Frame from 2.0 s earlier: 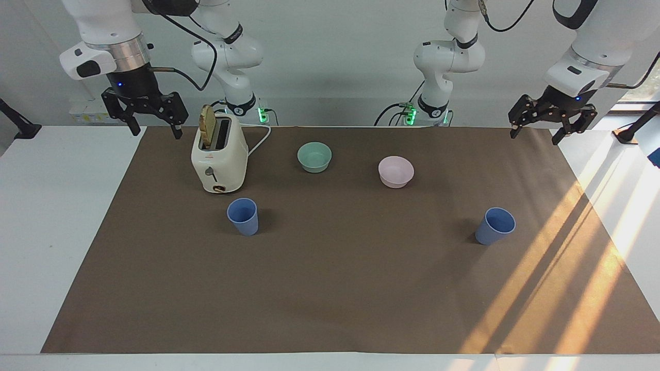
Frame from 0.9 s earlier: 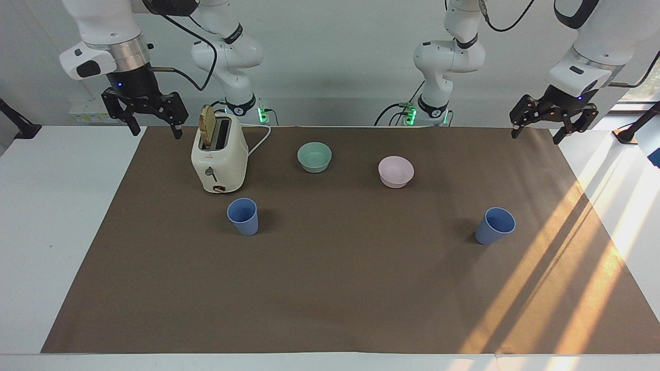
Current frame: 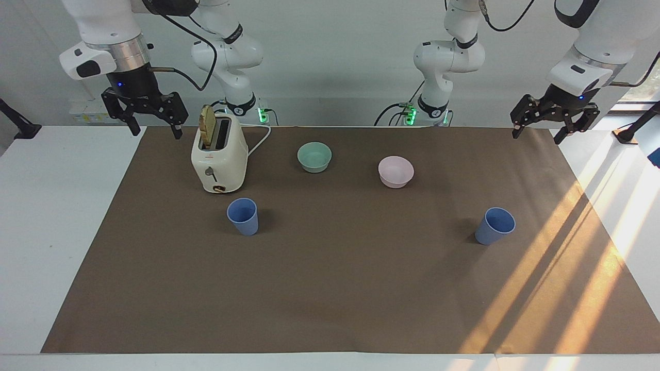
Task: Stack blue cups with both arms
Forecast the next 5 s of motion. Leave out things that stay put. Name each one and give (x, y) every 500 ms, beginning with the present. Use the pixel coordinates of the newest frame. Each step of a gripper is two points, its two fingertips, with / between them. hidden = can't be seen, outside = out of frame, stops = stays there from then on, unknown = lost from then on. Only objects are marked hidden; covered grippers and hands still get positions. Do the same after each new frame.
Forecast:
blue cup: (495, 226) (495, 226) (495, 226) (495, 226) (495, 226) (495, 226) (495, 226) (495, 226) (495, 226) (494, 226) (464, 221)
robot's left gripper: (518, 136)/(556, 140) (521, 136)/(559, 140) (520, 136)/(559, 140) (520, 136)/(559, 140) (520, 136)/(559, 140) (520, 136)/(559, 140) (522, 138)/(561, 142) (522, 176)/(558, 180) (507, 221)/(539, 224) (504, 227)/(517, 228) (501, 224)/(503, 224)

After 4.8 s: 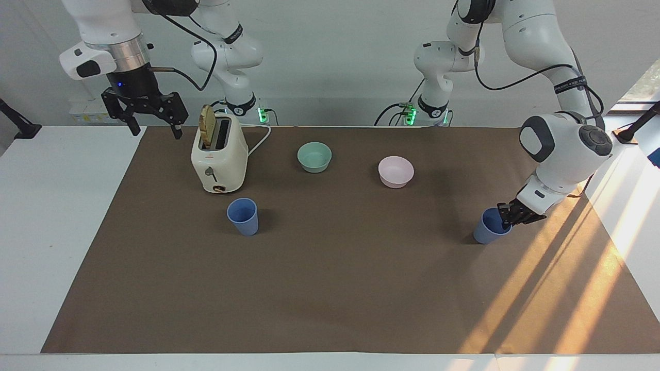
blue cup: (492, 226) (427, 216) (382, 208) (370, 205) stops
blue cup: (243, 216) (243, 216) (243, 216) (243, 216) (243, 216) (243, 216) (243, 217) (256, 213) (296, 196) (347, 175) (371, 172)
robot's left gripper: (506, 227)/(507, 227) (453, 220)/(455, 220) (382, 208)/(383, 208) (377, 207)/(394, 209) (431, 185)/(464, 190) (514, 160)/(552, 164) (519, 144)/(556, 147) stops
robot's right gripper: (138, 134)/(178, 137) (141, 134)/(180, 137) (146, 142)/(184, 144) (175, 187)/(209, 189) (203, 210)/(233, 211) (215, 213)/(235, 213) (227, 215)/(230, 215) (239, 210)/(241, 210) (279, 190)/(281, 190) (334, 168)/(336, 168) (358, 162)/(360, 161)

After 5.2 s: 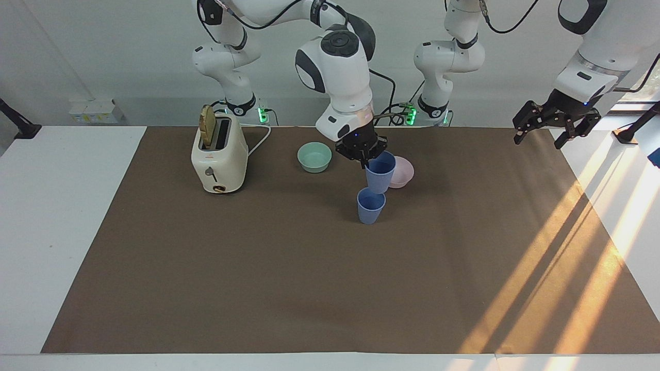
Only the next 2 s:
blue cup: (379, 172) (374, 186) (371, 197) stops
robot's right gripper: (364, 167)/(366, 167) (360, 179)/(362, 179) (355, 181)/(362, 181) (324, 174)/(356, 174) (214, 149)/(252, 145)

